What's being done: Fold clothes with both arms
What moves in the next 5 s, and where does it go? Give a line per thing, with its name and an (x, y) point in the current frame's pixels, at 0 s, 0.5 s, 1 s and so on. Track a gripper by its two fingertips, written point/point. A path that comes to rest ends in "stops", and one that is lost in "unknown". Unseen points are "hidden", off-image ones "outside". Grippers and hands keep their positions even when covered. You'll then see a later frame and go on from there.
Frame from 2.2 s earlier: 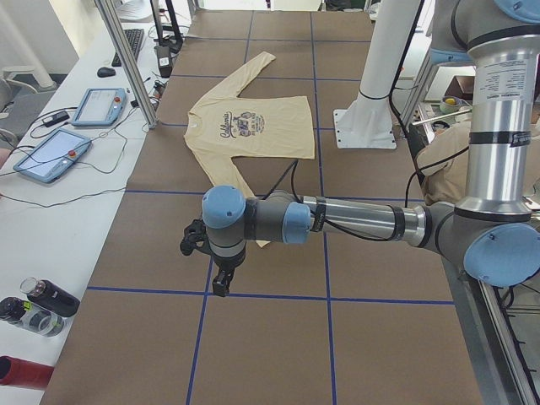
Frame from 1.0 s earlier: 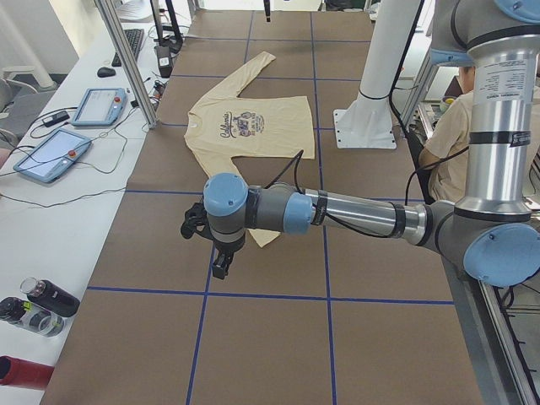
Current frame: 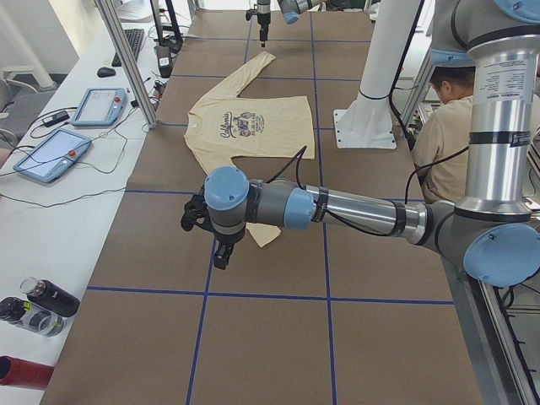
robot's right gripper: (264, 46)/(266, 40) (264, 50)/(266, 45) (263, 52)/(266, 46) (261, 52)/(264, 46) (261, 53)/(265, 47) (262, 54)/(266, 49) (263, 55)/(267, 50) (264, 56)/(267, 52) (265, 55)/(267, 52) (266, 53)/(266, 53) (262, 49)/(262, 49)

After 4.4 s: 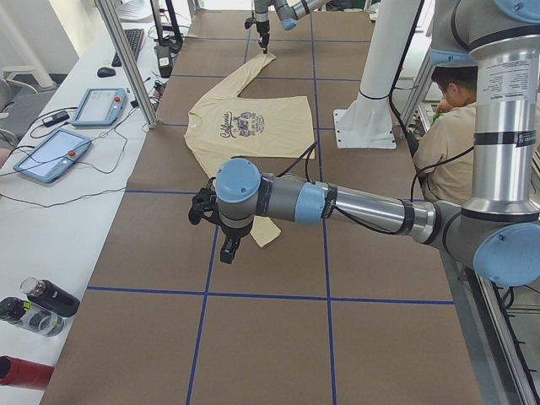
robot's left gripper: (231, 256)/(242, 228) (231, 256)/(243, 227) (230, 251)/(242, 222) (229, 250)/(241, 221) (228, 251)/(241, 223) (227, 250)/(240, 223) (227, 251)/(240, 223) (227, 250)/(240, 222) (227, 243)/(241, 215) (235, 230)/(244, 202) (247, 230)/(256, 204)
robot's right gripper: (266, 53)/(266, 53) (263, 50)/(263, 50) (250, 51)/(250, 50) (234, 68)/(235, 68) (222, 90)/(222, 90) (215, 102)/(216, 102) (221, 115)/(221, 115) (229, 126)/(229, 126) (225, 128)/(227, 126) (213, 120)/(222, 114) (220, 102)/(229, 98)

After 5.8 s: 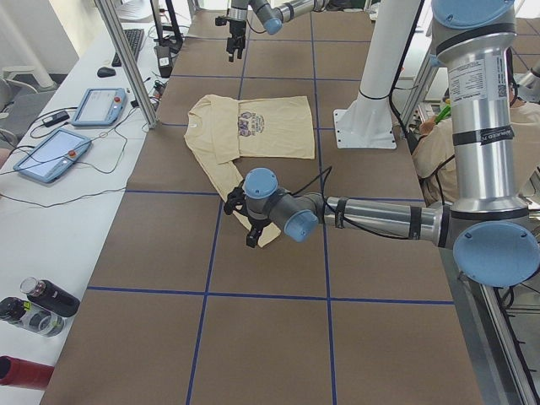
robot's left gripper: (255, 242)/(266, 220) (253, 248)/(262, 226) (256, 248)/(263, 230) (260, 246)/(264, 233) (260, 250)/(265, 238) (259, 250)/(263, 239) (259, 248)/(262, 240) (259, 234)/(259, 234) (249, 189)/(249, 189) (239, 131)/(239, 130) (233, 99)/(232, 99)
robot's right gripper: (232, 62)/(239, 59) (237, 50)/(243, 47) (238, 50)/(244, 47) (238, 50)/(244, 46) (238, 49)/(244, 46) (239, 48)/(245, 45) (240, 48)/(246, 45) (240, 48)/(246, 45) (241, 43)/(246, 40) (241, 37)/(246, 33) (240, 35)/(245, 31)

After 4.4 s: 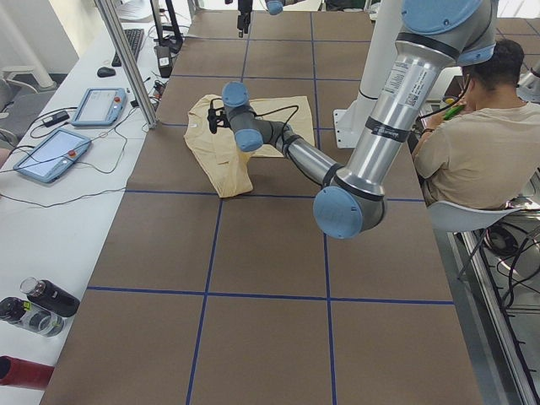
robot's left gripper: (240, 139)/(240, 139) (234, 104)/(234, 104) (226, 79)/(226, 79) (228, 75)/(228, 75) (229, 76)/(229, 76) (229, 78)/(229, 76) (231, 79)/(230, 63) (237, 90)/(237, 74) (242, 108)/(244, 91) (243, 118)/(245, 101) (243, 118)/(244, 101)
robot's right gripper: (241, 38)/(246, 34) (240, 35)/(245, 31) (240, 35)/(244, 31) (239, 36)/(244, 32) (239, 36)/(244, 32) (239, 37)/(244, 32) (239, 42)/(244, 38) (245, 66)/(253, 62) (274, 86)/(283, 83) (293, 95)/(302, 92) (297, 97)/(306, 93)

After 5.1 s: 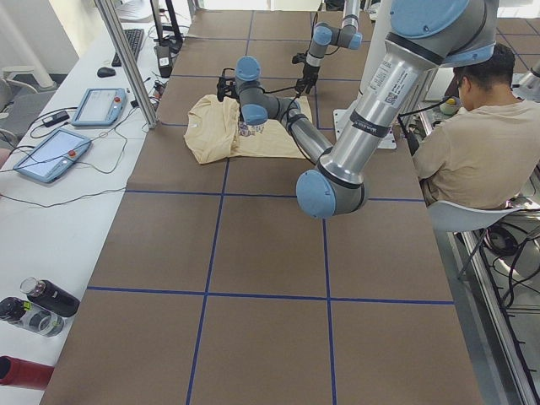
robot's left gripper: (243, 118)/(244, 101) (243, 118)/(245, 101) (243, 118)/(245, 101) (243, 118)/(245, 101) (243, 118)/(245, 101) (246, 124)/(246, 106) (281, 140)/(277, 121) (308, 153)/(303, 136) (312, 157)/(307, 143) (315, 159)/(311, 148) (315, 160)/(312, 151)
robot's right gripper: (298, 97)/(306, 93) (299, 98)/(307, 94) (301, 98)/(308, 95) (302, 99)/(308, 95) (304, 97)/(305, 97) (307, 93)/(307, 93) (310, 92)/(310, 92) stops

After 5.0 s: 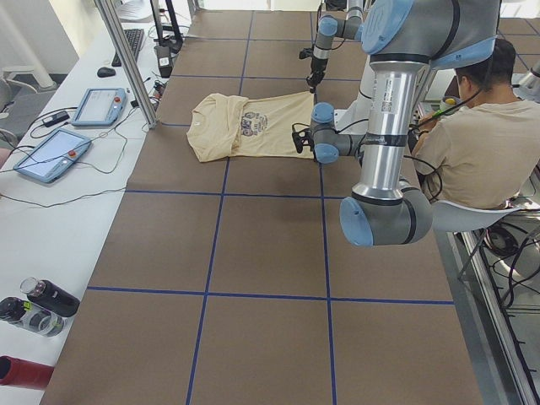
beige long-sleeve printed shirt: (251, 127) (251, 127) (251, 127) (252, 124) (254, 121) (248, 121) (241, 122) (235, 123) (232, 124) (229, 124) (226, 125)
robot's left gripper: (315, 160)/(312, 151) (315, 160)/(312, 153) (313, 157)/(313, 157) (314, 150)/(314, 150) (317, 134)/(317, 134) (304, 131)/(304, 130) (277, 124)/(277, 124) (254, 128)/(254, 127) (236, 126)/(236, 125) (217, 129)/(217, 129) (205, 136)/(205, 135)
robot's right gripper: (312, 92)/(312, 92) (312, 92)/(312, 92) (312, 92)/(312, 92) (312, 90)/(313, 90) (313, 83)/(313, 83) (303, 78)/(303, 78) (279, 73)/(279, 73) (254, 69)/(254, 69) (233, 69)/(234, 69) (222, 71)/(222, 71) (218, 77)/(218, 77)

